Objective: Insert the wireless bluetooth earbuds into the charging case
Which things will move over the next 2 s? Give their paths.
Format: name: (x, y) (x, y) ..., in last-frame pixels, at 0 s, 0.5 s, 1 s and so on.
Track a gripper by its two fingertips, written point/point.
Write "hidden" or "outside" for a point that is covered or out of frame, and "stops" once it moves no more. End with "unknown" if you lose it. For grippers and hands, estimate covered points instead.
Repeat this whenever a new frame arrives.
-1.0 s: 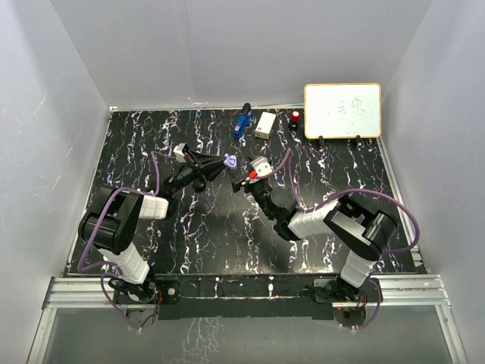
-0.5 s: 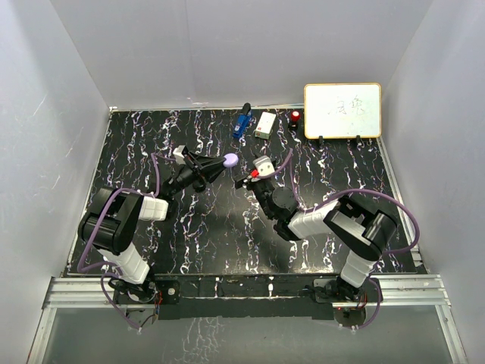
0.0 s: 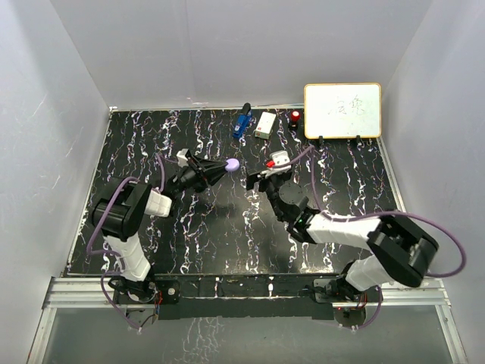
purple earbud charging case: (232, 165) (236, 154) (236, 166) stops
robot's left gripper: (229, 167)/(228, 163) (233, 156)/(233, 153) (232, 167)/(234, 164) (229, 166)/(237, 157) (211, 153)/(227, 140)
robot's right gripper: (246, 165)/(270, 158) (259, 167)/(285, 162) (262, 172)/(288, 167) (260, 173)/(286, 168) (259, 176)/(286, 170)

